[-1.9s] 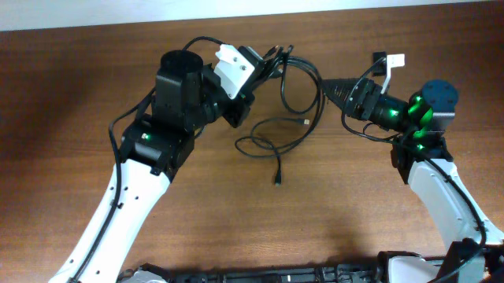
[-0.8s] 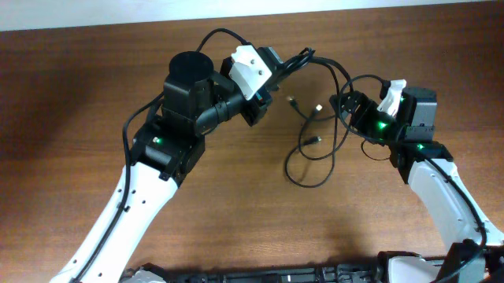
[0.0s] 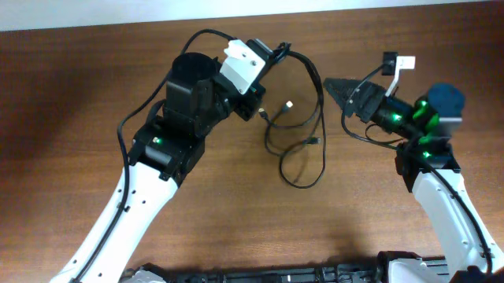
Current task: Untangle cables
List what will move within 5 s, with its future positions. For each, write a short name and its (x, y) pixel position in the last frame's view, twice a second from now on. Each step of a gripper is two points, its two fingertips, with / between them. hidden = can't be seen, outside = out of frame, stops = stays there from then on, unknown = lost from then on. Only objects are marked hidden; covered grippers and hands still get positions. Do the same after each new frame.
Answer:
black cable with large plugs: (302, 112) (312, 121) (320, 128) (322, 125) (324, 122) (324, 122) (315, 119) (312, 117) (323, 124) (334, 130) (335, 130)
black cable with silver plug: (294, 97) (312, 109) (324, 115) (326, 111) (327, 110) (324, 111) (312, 105) (311, 104) (327, 113) (343, 122) (345, 122)
black cable with gold plug: (291, 89) (312, 100) (325, 106) (328, 102) (328, 101) (325, 104) (314, 99) (312, 98) (329, 105) (346, 113) (348, 113)
robot's left gripper: (266, 65)/(266, 65) (298, 79)/(298, 79) (313, 89)/(314, 90) (320, 93)/(320, 94) (324, 84)/(324, 85) (324, 77)/(324, 77) (294, 61)/(295, 62) (292, 63)/(292, 64) (322, 80)/(322, 80) (326, 77)/(326, 77) (328, 80)/(328, 80)

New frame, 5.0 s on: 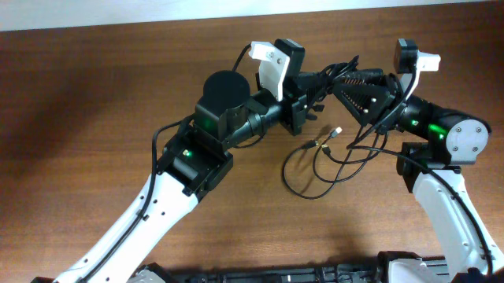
black cable with large plugs: (335, 130) (338, 130) (338, 130) (310, 122) (317, 125) (321, 126) (322, 125) (328, 119) (333, 115) (328, 110) (315, 103)
black cable with silver plug: (345, 122) (349, 119) (345, 119) (312, 113) (320, 112) (325, 112) (328, 110) (339, 104) (338, 97) (329, 94) (311, 86)
black cable with gold plug: (348, 113) (357, 112) (357, 112) (313, 98) (329, 102) (336, 103) (339, 100) (347, 93) (351, 88) (341, 87) (317, 79)
robot's left gripper: (328, 80)/(328, 80) (328, 82)/(329, 82) (325, 79)/(325, 79) (287, 71)/(287, 71) (298, 67)/(298, 67) (321, 79)/(321, 80) (326, 81)/(326, 81) (330, 82)/(330, 82) (325, 83)/(325, 83) (299, 81)/(299, 81) (282, 71)/(283, 71)
robot's right gripper: (333, 87)/(333, 77) (334, 82)/(334, 80) (334, 81)/(334, 81) (336, 79)/(336, 78) (334, 76)/(333, 72) (334, 76)/(333, 72) (335, 74)/(334, 71) (336, 70)/(336, 70) (339, 69)/(339, 69) (339, 71)/(339, 71) (338, 76)/(334, 70)

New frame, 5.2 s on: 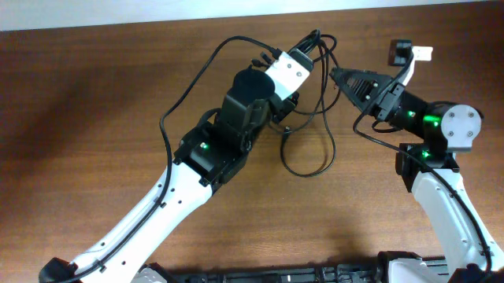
black cable with large plugs: (310, 101) (325, 116) (328, 116) (332, 115) (335, 116) (335, 115) (335, 116) (325, 111) (310, 103) (308, 109) (311, 114)
black cable with silver plug: (303, 83) (329, 103) (339, 96) (345, 94) (349, 101) (343, 94) (343, 97) (331, 93) (310, 84) (305, 95) (307, 103)
black cable with gold plug: (307, 75) (340, 98) (345, 90) (351, 88) (355, 94) (353, 90) (353, 92) (336, 87) (313, 79) (311, 88) (316, 95)
robot's left gripper: (285, 65)/(285, 65) (315, 82)/(315, 82) (317, 94)/(317, 94) (317, 94)/(317, 94) (324, 83)/(324, 83) (319, 79)/(319, 79) (317, 79)/(317, 79) (294, 82)/(294, 82) (268, 69)/(268, 69) (281, 66)/(281, 66) (308, 81)/(308, 81)

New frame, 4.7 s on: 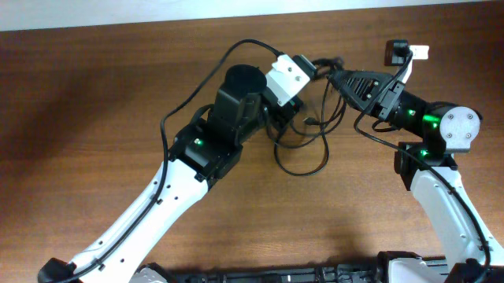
black cable with large plugs: (311, 115) (311, 114) (310, 112) (318, 116) (325, 115) (328, 115) (331, 113) (332, 113) (337, 129) (332, 138) (319, 139)
black cable with silver plug: (307, 104) (307, 102) (306, 101) (317, 106) (325, 108) (332, 108) (334, 108) (331, 110) (339, 126) (336, 139) (319, 144)
black cable with gold plug: (316, 96) (316, 94) (316, 93) (327, 99) (335, 102) (343, 104) (345, 102) (344, 104) (351, 122) (348, 137) (331, 148)
robot's left gripper: (299, 76)/(299, 76) (301, 76)/(301, 76) (301, 70)/(301, 70) (322, 79)/(322, 79) (330, 87)/(330, 87) (332, 87)/(332, 87) (307, 84)/(312, 89) (310, 89)/(319, 98) (297, 84)/(304, 90) (295, 87)/(302, 92) (266, 89)/(274, 93)
robot's right gripper: (335, 75)/(329, 75) (332, 73)/(327, 76) (332, 72)/(329, 79) (356, 63)/(353, 71) (360, 60)/(354, 66) (356, 64)/(356, 64) (357, 65)/(357, 65) (358, 65)/(358, 65) (356, 68)/(356, 68) (353, 69)/(346, 78) (343, 88)/(345, 104)

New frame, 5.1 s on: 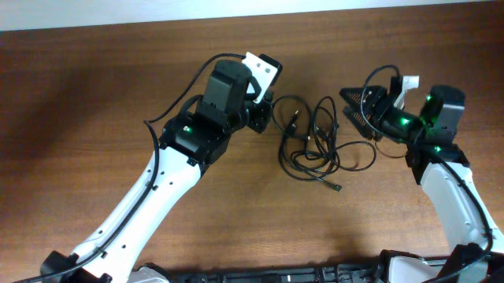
black cable with large plugs: (317, 138) (317, 138) (317, 138) (312, 142) (311, 142) (311, 142) (306, 133) (302, 119) (308, 79) (317, 63) (319, 63)
black cable with silver plug: (315, 145) (315, 145) (315, 145) (312, 145) (311, 145) (311, 145) (306, 138) (303, 134) (291, 116) stops
black cable with gold plug: (328, 150) (328, 150) (328, 150) (321, 150) (320, 150) (320, 150) (315, 145) (313, 141) (293, 122) (308, 127) (313, 123)
robot's left gripper: (265, 90)/(272, 94) (238, 83)/(264, 93) (202, 82)/(242, 90) (199, 87)/(239, 94) stops
robot's right gripper: (341, 95)/(345, 111) (337, 112)/(348, 124) (301, 122)/(317, 126) (303, 119)/(303, 119) (304, 109)/(322, 113) (297, 111)/(313, 114) (299, 113)/(299, 113) (282, 74)/(282, 74) (305, 0)/(305, 0) outside outside

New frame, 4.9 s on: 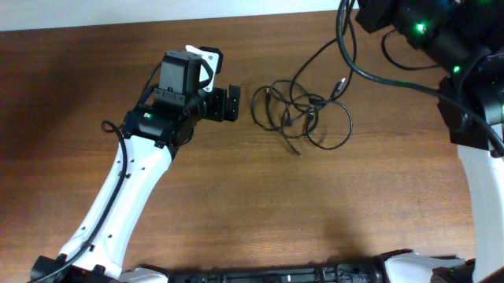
black cable with large plugs: (319, 63) (322, 63) (328, 59) (381, 54) (424, 60) (452, 102) (464, 150) (461, 173) (466, 180) stops
black cable with silver plug: (290, 115) (293, 116) (293, 117) (288, 121) (284, 123) stops
black cable with gold plug: (313, 123) (314, 125) (313, 126) (300, 140) (294, 149) stops
robot's left gripper: (199, 87)/(239, 94) (244, 88)/(276, 100) (294, 95)/(324, 100) (281, 91)/(312, 89) (221, 114)/(252, 107) (210, 118)/(241, 113) (210, 118)/(241, 114) (210, 118)/(241, 114) (209, 121)/(240, 117) (209, 122)/(240, 118) (182, 96)/(221, 100)
robot's right gripper: outside outside outside outside outside outside outside outside outside outside (363, 61)/(394, 61)

